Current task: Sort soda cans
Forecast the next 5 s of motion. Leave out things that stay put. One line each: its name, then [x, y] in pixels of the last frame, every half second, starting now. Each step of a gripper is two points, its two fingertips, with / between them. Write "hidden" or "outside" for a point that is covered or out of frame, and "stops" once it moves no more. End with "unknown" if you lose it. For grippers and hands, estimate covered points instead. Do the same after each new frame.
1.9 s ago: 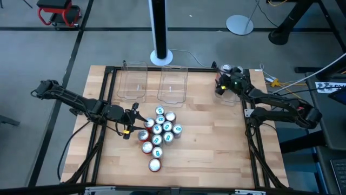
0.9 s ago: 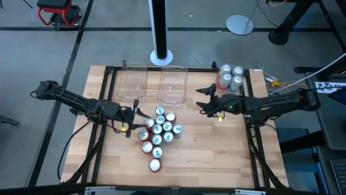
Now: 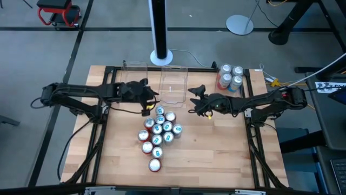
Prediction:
robot's left gripper: [159, 95]/[159, 101] [160, 106]/[160, 109] [160, 93]/[161, 106] [153, 95]/[152, 108] [159, 102]/[153, 113] [166, 103]/[158, 113] [167, 108]/[158, 116] [166, 110]/[159, 116] [166, 105]/[161, 112] [159, 97]/[156, 106] [144, 74]/[147, 83]
robot's right gripper: [190, 99]/[188, 90] [187, 96]/[187, 87] [185, 91]/[186, 83] [186, 94]/[185, 87] stops

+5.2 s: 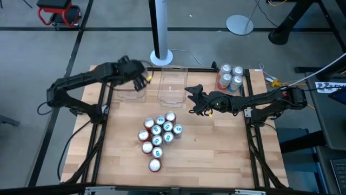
robot's left gripper: [136, 66]/[141, 74] [133, 62]/[139, 68] [138, 63]/[143, 69] [140, 65]/[145, 72] [139, 62]/[144, 69] [146, 62]/[151, 70] [164, 69]/[167, 81] [162, 88]/[163, 104] [161, 109]/[161, 124] stops
robot's right gripper: [188, 96]/[185, 89] [188, 96]/[185, 89] [188, 96]/[185, 89] [188, 96]/[185, 89] [188, 96]/[185, 89] [188, 96]/[185, 89] [188, 96]/[185, 89] [188, 96]/[185, 89] [189, 98]/[186, 91] [194, 112]/[189, 104] [195, 116]/[190, 108]

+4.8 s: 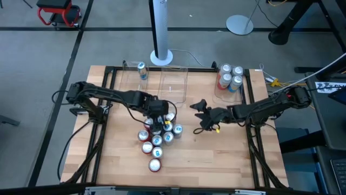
slim silver and blue can: [161, 122] [161, 122] [161, 122] [161, 121] [159, 111] [152, 92] [143, 74] hidden hidden hidden hidden
robot's left gripper: [160, 110]/[162, 124] [161, 112]/[162, 125] [161, 113]/[161, 125] [161, 114]/[161, 122] [159, 108]/[160, 116] [147, 82]/[151, 91] [135, 65]/[141, 72] [138, 69]/[144, 75] [139, 72]/[143, 78] [138, 71]/[143, 77] [139, 66]/[145, 74]

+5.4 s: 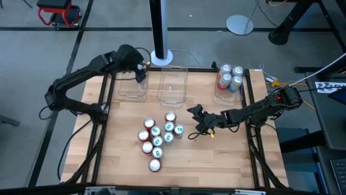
robot's left gripper: [141, 61]/[146, 70] [157, 95]/[158, 107] [166, 110]/[165, 121] [171, 105]/[170, 116] [173, 107]/[171, 117] [172, 113]/[168, 124] [171, 118]/[166, 129] [173, 122]/[167, 131] [173, 124]/[168, 132] [173, 124]/[168, 132] [171, 119]/[167, 127]
robot's right gripper: [192, 117]/[187, 110] [192, 119]/[187, 112] [198, 120]/[193, 113] [203, 117]/[201, 109] stops

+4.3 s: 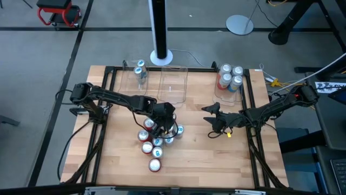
slim silver and blue can: [169, 128] [168, 126] [167, 123] [155, 101] [144, 81] [140, 79] [141, 83] [142, 85] [142, 85] hidden hidden
robot's left gripper: [173, 124]/[168, 132] [172, 121]/[168, 129] [167, 113]/[163, 122] [155, 93]/[154, 103] [141, 70]/[145, 79] [136, 69]/[141, 76] [139, 76]/[144, 83] [140, 78]/[145, 84] [139, 74]/[145, 82] [152, 81]/[155, 91] [164, 107]/[163, 119]
robot's right gripper: [203, 118]/[201, 109] [203, 118]/[201, 109] [203, 118]/[201, 109] [203, 118]/[201, 109] [203, 118]/[201, 109] [203, 118]/[201, 109] [203, 117]/[201, 109] [202, 118]/[200, 109] [202, 118]/[200, 109] [202, 120]/[199, 111] [195, 130]/[194, 119]

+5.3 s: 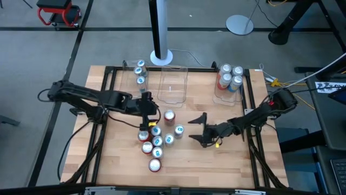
slim silver and blue can: [178, 132] [178, 132] [178, 131] [177, 129] [176, 128] [176, 129] [178, 127] [180, 121] [180, 117] [179, 116] [177, 114]
robot's left gripper: [158, 107]/[158, 119] [152, 111]/[152, 123] [153, 112]/[153, 123] [154, 112]/[153, 123] [155, 112]/[154, 124] [155, 112]/[154, 124] [155, 112]/[154, 124] [163, 113]/[162, 125] [175, 114]/[174, 127] [180, 110]/[181, 123] [182, 112]/[183, 124]
robot's right gripper: [189, 136]/[188, 123] [179, 139]/[177, 126] [178, 137]/[177, 124] [177, 136]/[176, 122] [175, 135]/[174, 122] [174, 134]/[173, 123] [177, 129]/[176, 122] [179, 124]/[178, 116] [178, 117]/[179, 108] [177, 117]/[178, 109] [174, 117]/[175, 109]

